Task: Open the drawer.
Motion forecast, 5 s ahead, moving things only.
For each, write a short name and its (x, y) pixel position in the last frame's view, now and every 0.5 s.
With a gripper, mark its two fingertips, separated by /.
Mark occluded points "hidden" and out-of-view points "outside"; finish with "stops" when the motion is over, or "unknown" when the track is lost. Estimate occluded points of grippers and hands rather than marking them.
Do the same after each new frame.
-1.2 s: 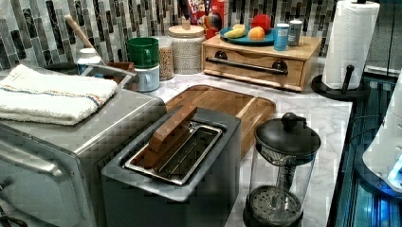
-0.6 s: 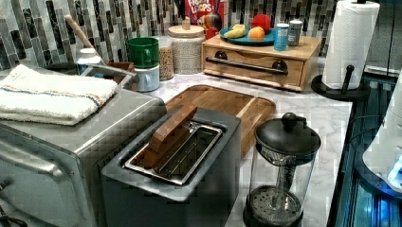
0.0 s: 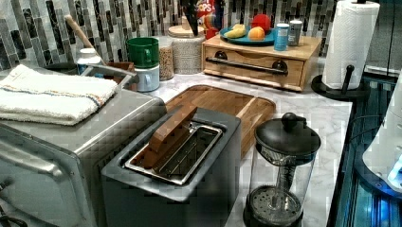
wooden drawer with black handle: (252, 66) (252, 66) (252, 66) (252, 66) (252, 66) (252, 66) (252, 66) (252, 66) (252, 66) (251, 67) (246, 72)
robot gripper: (196, 36)/(215, 26) (211, 47)/(226, 35) (222, 49)/(234, 37) (231, 43)/(241, 32) (231, 41)/(242, 31) (226, 48)/(236, 35) (228, 64)/(237, 50) (237, 82)/(245, 67) (239, 88)/(248, 74) (233, 89)/(244, 76) (222, 96)/(236, 82)

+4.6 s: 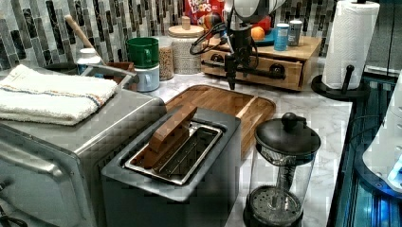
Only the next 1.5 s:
wooden drawer with black handle: (251, 68) (245, 73) (240, 79) (237, 81)
robot gripper: (232, 90)/(244, 76) (219, 98)/(234, 84) (210, 106)/(226, 90) (207, 109)/(223, 92)

